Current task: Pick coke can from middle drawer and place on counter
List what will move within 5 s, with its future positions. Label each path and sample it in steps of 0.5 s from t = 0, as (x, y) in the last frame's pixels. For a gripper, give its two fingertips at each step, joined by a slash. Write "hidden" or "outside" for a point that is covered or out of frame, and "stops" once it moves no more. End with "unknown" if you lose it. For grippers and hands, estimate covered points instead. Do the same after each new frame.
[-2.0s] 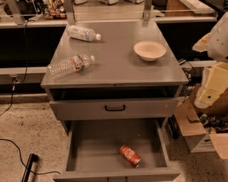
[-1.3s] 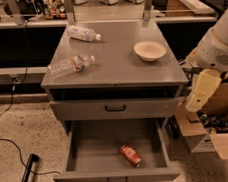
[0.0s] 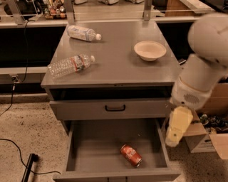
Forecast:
robot gripper with yellow fingers: (171, 144)/(170, 135) (162, 140)/(162, 132) (153, 135)/(154, 128) (149, 142)/(149, 134) (144, 149)/(144, 140) (130, 151)/(131, 142) (128, 151)/(129, 143) (124, 151)/(127, 143) (123, 151)/(126, 143) (124, 155)/(127, 146) (124, 157)/(128, 148)

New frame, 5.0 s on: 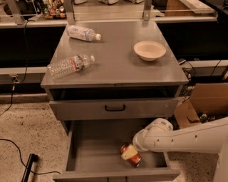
red coke can: (131, 156) (131, 156) (131, 156) (131, 156) (131, 156) (130, 155) (127, 153) (126, 150) (125, 150) (127, 152) (126, 149)
robot gripper with yellow fingers: (124, 157)/(128, 148) (123, 161)/(129, 149) (124, 164)/(131, 150) (125, 163)/(132, 151) (126, 162)/(132, 153) (126, 161)/(131, 153) (123, 158)/(128, 151) (121, 156)/(126, 148) (120, 156)/(125, 148) (124, 161)/(128, 151) (124, 159)/(127, 149)

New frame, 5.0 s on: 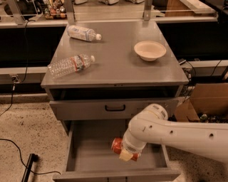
red coke can: (126, 149) (121, 133) (117, 118) (120, 103) (117, 89) (111, 76) (107, 70) (111, 67) (117, 61) (122, 57) (124, 54)
robot gripper with yellow fingers: (124, 159)/(127, 149) (119, 143)/(121, 133) (115, 129)/(117, 118) (118, 115)/(120, 104) (114, 100)/(116, 90) (108, 87)/(111, 78) (103, 80)/(107, 71) (105, 76)/(110, 67) (110, 69)/(115, 62) (114, 63)/(119, 57) (116, 61)/(122, 54)

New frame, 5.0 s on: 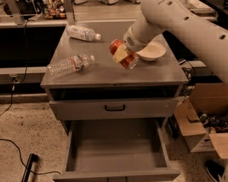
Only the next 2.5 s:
red coke can: (124, 54) (121, 57) (118, 63) stops
robot gripper with yellow fingers: (116, 61)/(122, 54) (112, 63)/(120, 55) (107, 66)/(117, 54) (106, 65)/(116, 54) (106, 63)/(115, 53) (106, 62)/(114, 53)

